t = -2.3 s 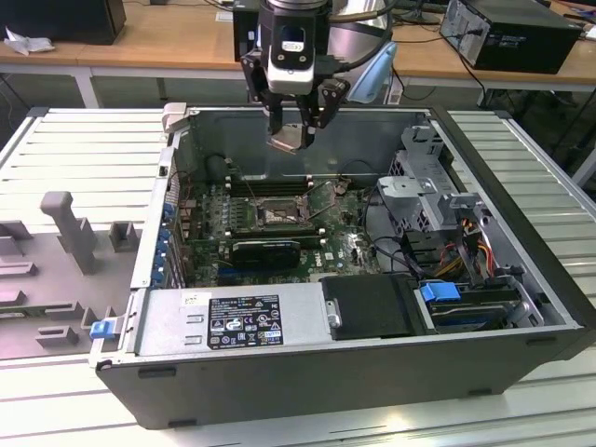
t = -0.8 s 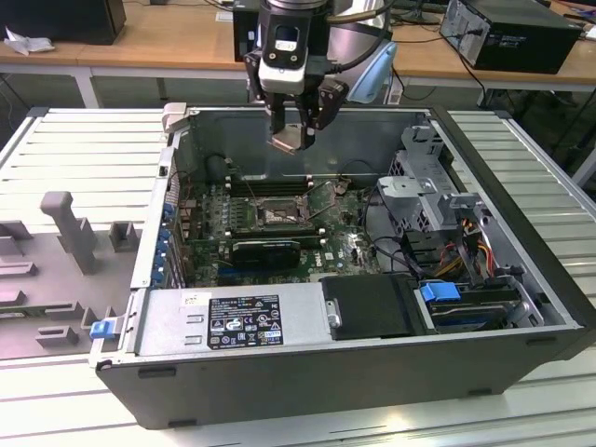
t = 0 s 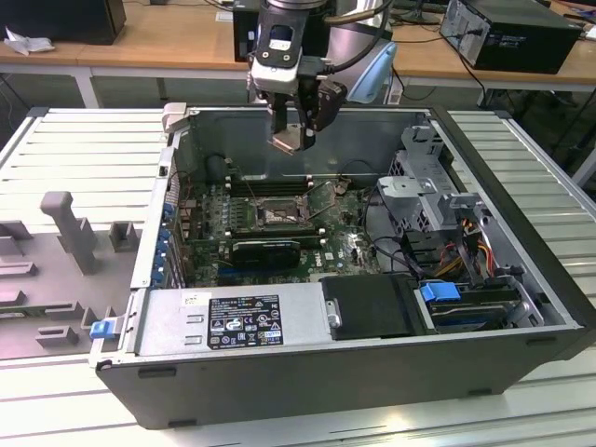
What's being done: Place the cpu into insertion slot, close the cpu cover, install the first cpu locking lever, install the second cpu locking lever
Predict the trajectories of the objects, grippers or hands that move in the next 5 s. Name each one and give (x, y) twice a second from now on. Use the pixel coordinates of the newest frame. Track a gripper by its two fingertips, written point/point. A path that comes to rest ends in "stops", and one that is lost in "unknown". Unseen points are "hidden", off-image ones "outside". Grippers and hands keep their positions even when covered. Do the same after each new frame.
gripper: (305, 149)/(282, 135) (305, 150)/(283, 134) (305, 150)/(285, 134) (305, 151)/(286, 134) (304, 152)/(288, 135) (304, 153)/(289, 135) (304, 153)/(290, 135) stops

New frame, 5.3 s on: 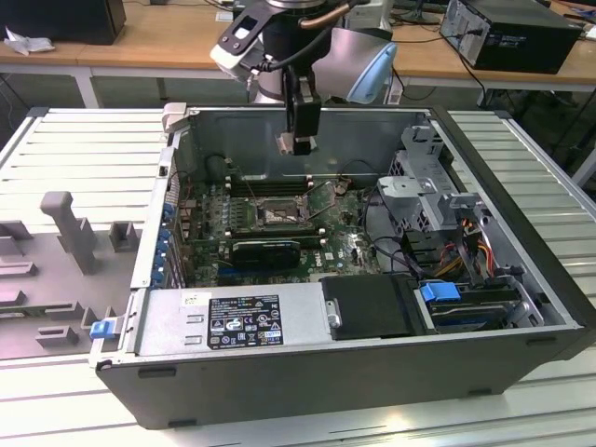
silver CPU chip: (297, 142) (297, 143) (297, 145) (296, 150) (296, 158) (295, 163) (295, 166) (294, 170) (293, 174) (293, 178) (292, 182)
gripper: (301, 155)/(295, 136) (300, 156)/(297, 137) (300, 158)/(298, 138) (298, 162)/(297, 143) (298, 171)/(295, 152) (297, 175)/(295, 155) (297, 177)/(295, 158) (296, 182)/(294, 163) (296, 186)/(293, 167) (295, 190)/(293, 171) (294, 196)/(292, 176)

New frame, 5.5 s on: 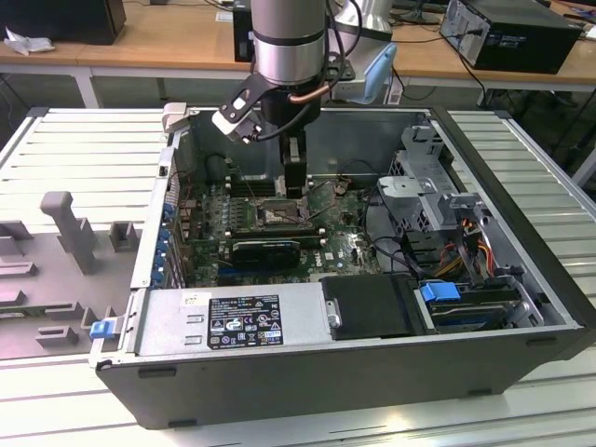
silver CPU chip: (292, 186) (292, 188) (291, 189) (291, 190) (291, 191) (290, 194) (290, 198) (285, 202) (282, 206) stops
gripper: (294, 199)/(292, 179) (294, 201)/(292, 181) (294, 202)/(292, 182) (294, 203)/(291, 183) (293, 205)/(291, 185) (293, 207)/(291, 187) (292, 210)/(290, 191) (285, 215)/(284, 196) (282, 219)/(281, 200) stops

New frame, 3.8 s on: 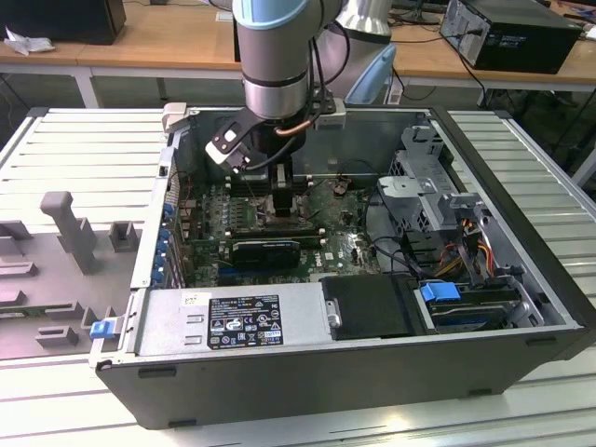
gripper: (283, 217)/(281, 198) (282, 220)/(281, 201) (282, 222)/(280, 203) (281, 222)/(280, 203) (281, 223)/(280, 205) (281, 224)/(280, 202) (281, 220)/(280, 202) (281, 210)/(281, 209) (281, 208)/(281, 208) (282, 206)/(282, 206) (285, 204)/(285, 203)

